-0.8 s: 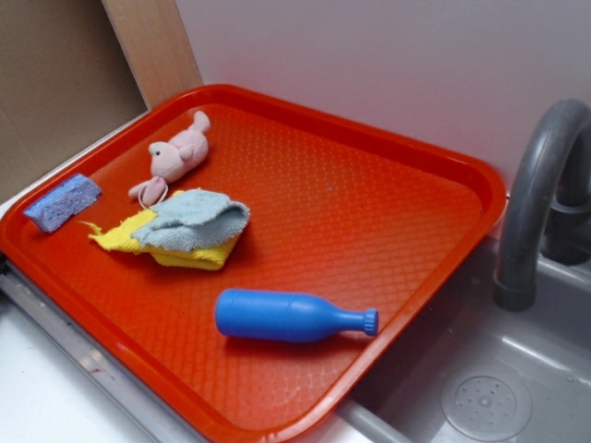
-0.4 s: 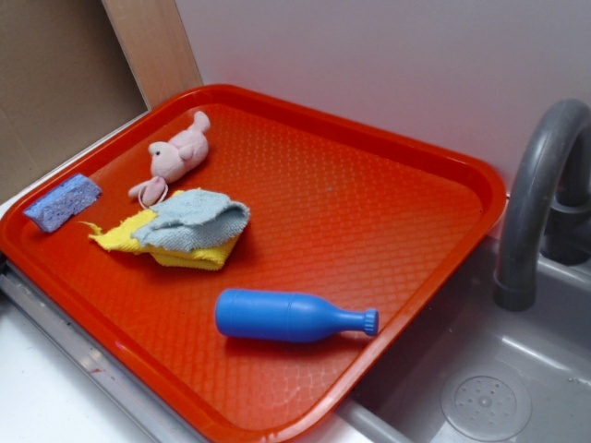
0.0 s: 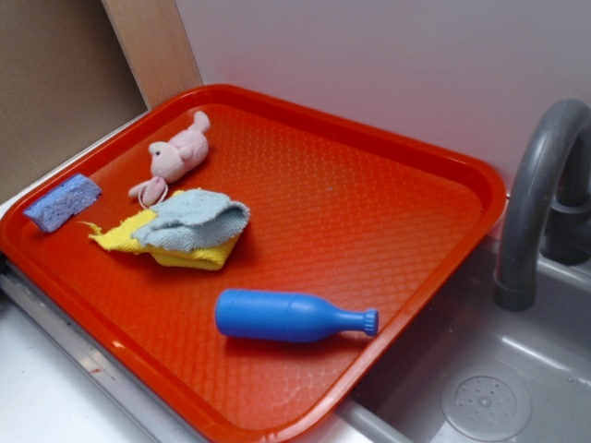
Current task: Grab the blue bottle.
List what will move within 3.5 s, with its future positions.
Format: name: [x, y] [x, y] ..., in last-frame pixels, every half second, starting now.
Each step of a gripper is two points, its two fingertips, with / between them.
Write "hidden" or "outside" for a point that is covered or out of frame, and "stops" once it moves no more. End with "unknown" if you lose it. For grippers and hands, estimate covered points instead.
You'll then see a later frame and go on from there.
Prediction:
blue plastic bottle: [286, 317] [286, 317] [286, 317] [286, 317] [286, 317] [270, 271] [244, 195] [223, 134]
robot's right gripper: outside [38, 47]/[36, 99] [157, 122]/[150, 183] [250, 218]/[236, 282] [276, 284]/[251, 351] [276, 303]/[260, 359] [262, 276]/[256, 329] [193, 133]/[211, 159]

